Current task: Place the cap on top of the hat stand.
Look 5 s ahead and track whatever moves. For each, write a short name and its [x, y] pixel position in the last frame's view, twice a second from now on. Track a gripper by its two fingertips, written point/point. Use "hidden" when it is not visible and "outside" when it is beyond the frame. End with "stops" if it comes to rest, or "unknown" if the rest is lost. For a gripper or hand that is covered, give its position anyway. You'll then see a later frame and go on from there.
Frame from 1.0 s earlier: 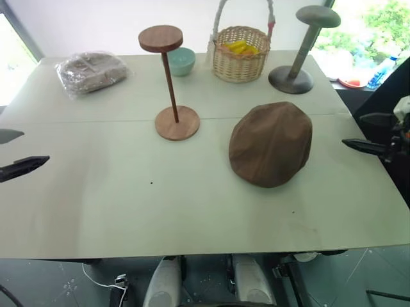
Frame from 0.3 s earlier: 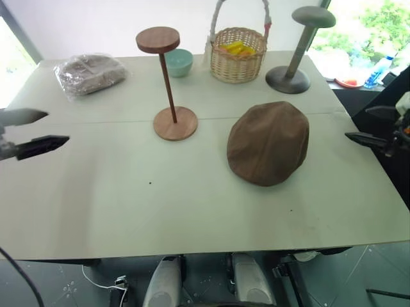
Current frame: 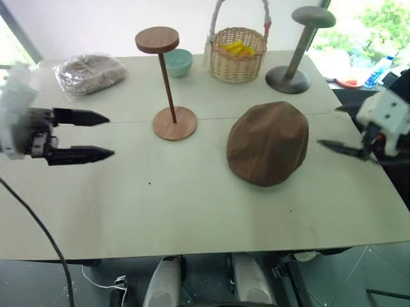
brown flat cap: [268, 143] [270, 144] [269, 142] [269, 139] [272, 129] [248, 71] [178, 10] [141, 35] [154, 61] [157, 63] [161, 64]
left gripper: [110, 120]/[115, 152] [153, 136]/[148, 169] [166, 135]/[160, 166] [167, 132]/[162, 163] [161, 122]/[160, 151] [120, 95]/[132, 122] [54, 73]/[80, 96] [33, 71]/[60, 91] [55, 70]/[81, 94] [93, 69]/[116, 105] [128, 70]/[146, 112]
right gripper: [334, 109]/[316, 141] [285, 154]/[271, 187] [270, 161]/[261, 189] [263, 149]/[259, 166] [269, 140]/[268, 146] [251, 72]/[249, 77] [186, 5]/[185, 11] [156, 38]/[156, 46] [182, 75]/[182, 89] [234, 69]/[227, 101] [271, 53]/[263, 89]

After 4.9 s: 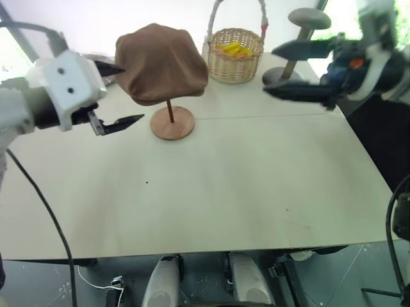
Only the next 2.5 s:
brown flat cap: [161, 64] [162, 63] [163, 62] [171, 57] [161, 59] [164, 64]
left gripper: [126, 70]/[145, 115] [139, 73]/[152, 99] [152, 76]/[160, 82] [153, 64]/[154, 71] [135, 64]/[135, 70] [127, 51]/[143, 87]
right gripper: [270, 52]/[262, 89] [271, 56]/[265, 88] [272, 60]/[268, 87] [271, 65]/[268, 94] [271, 67]/[268, 95] [273, 62]/[269, 90]

